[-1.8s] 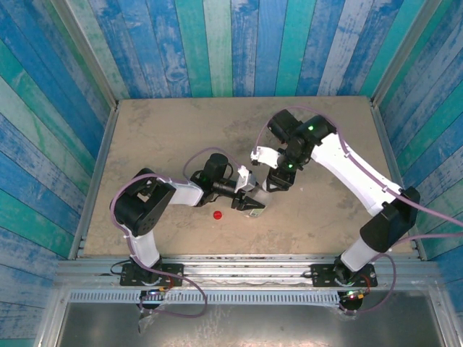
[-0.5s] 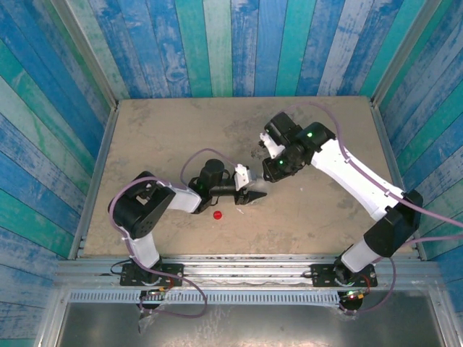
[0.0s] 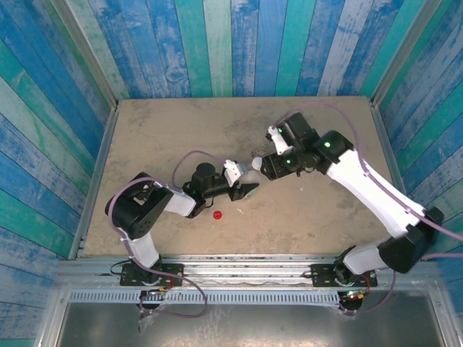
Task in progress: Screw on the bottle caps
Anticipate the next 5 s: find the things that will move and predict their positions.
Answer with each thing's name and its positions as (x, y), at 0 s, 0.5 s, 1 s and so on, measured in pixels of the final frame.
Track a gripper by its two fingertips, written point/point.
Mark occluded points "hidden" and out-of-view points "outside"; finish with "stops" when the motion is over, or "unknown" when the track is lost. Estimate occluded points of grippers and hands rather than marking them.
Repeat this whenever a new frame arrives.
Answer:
clear bottle with green label: (250, 179) (248, 175) (247, 171) (241, 156) (235, 141) (232, 131) stops
robot's left gripper: (252, 172)/(258, 184) (248, 163)/(255, 174) (246, 163)/(254, 174) (236, 161)/(251, 178) (210, 161)/(230, 172) (205, 163)/(226, 173) (209, 163)/(229, 175) (236, 151)/(252, 167) (271, 132)/(285, 148) (282, 123)/(299, 137) (286, 123)/(298, 133)
robot's right gripper: (262, 171)/(280, 164) (246, 168)/(261, 158) (241, 160)/(249, 155) (232, 156)/(240, 150) (229, 124)/(238, 119) (225, 121)/(233, 116) (223, 121)/(240, 110) (254, 129)/(275, 118) (302, 150)/(328, 144) (311, 154)/(338, 149) (310, 157)/(336, 152)

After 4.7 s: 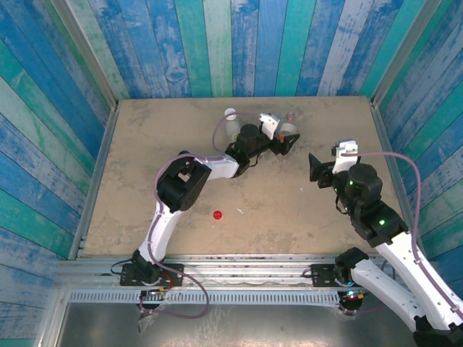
clear bottle with red label: (287, 132) (277, 142) (267, 152) (251, 159) (226, 159) (214, 159) (213, 160) (215, 162) (232, 169) (243, 175) (244, 179)
robot's left gripper: (283, 123)/(298, 136) (287, 124)/(297, 133) (279, 137)/(288, 146) (242, 151)/(252, 161) (222, 152)/(234, 161) (211, 151)/(223, 158) (210, 151)/(223, 158) (213, 152)/(225, 160) (237, 158)/(247, 170) (246, 164)/(254, 177) (247, 166)/(255, 182)
robot's right gripper: (311, 154)/(338, 150) (310, 157)/(336, 153) (297, 155)/(325, 151) (280, 164)/(301, 156) (236, 197)/(248, 183) (213, 216)/(220, 204) (211, 218)/(215, 210) (224, 215)/(228, 209) (260, 196)/(266, 193) (263, 192)/(278, 185) (265, 185)/(283, 177)

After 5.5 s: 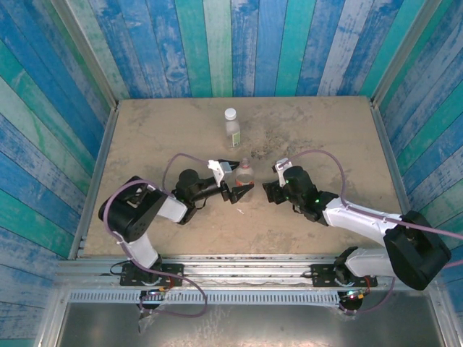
robot's left gripper: (243, 164)/(253, 185) (243, 166)/(252, 186) (246, 168)/(252, 182) (245, 172)/(251, 185) stops
robot's right gripper: (264, 185)/(283, 177) (265, 184)/(283, 177) (265, 185)/(284, 177) (267, 185)/(289, 177) (268, 191)/(280, 186) (268, 196)/(278, 192) (268, 195)/(275, 192) (269, 194)/(275, 192) (266, 183)/(273, 180) (265, 169)/(273, 165) (256, 158)/(264, 154)

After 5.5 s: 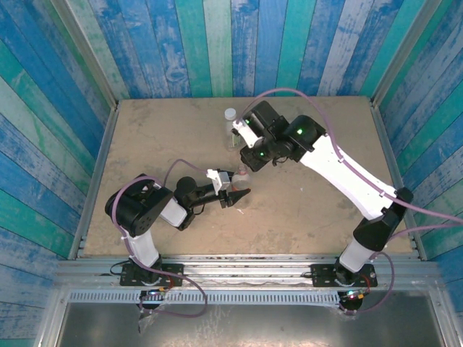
robot's right gripper: (243, 160)/(250, 155) (237, 167)/(244, 161) (237, 169)/(243, 163) (238, 170)/(245, 164) (238, 170)/(245, 164) (238, 170)/(244, 164) (239, 174)/(247, 167) (233, 176)/(250, 161) (243, 162)/(255, 154) (243, 165)/(253, 158) (242, 165)/(250, 159)

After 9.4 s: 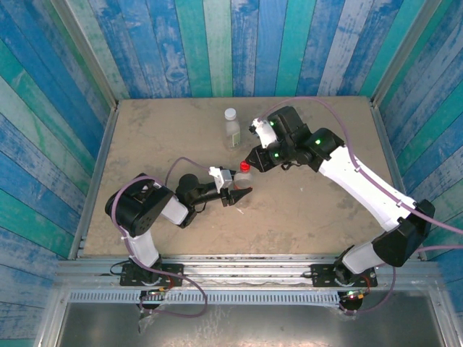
robot's right gripper: (247, 161)/(251, 159) (247, 162)/(251, 160) (244, 159)/(249, 157) (246, 163)/(248, 162) (247, 167)/(251, 166) (249, 167)/(261, 155) (256, 183)/(255, 163) (251, 179)/(247, 165) (250, 178)/(247, 165) (249, 175)/(247, 165) (249, 173)/(248, 165)

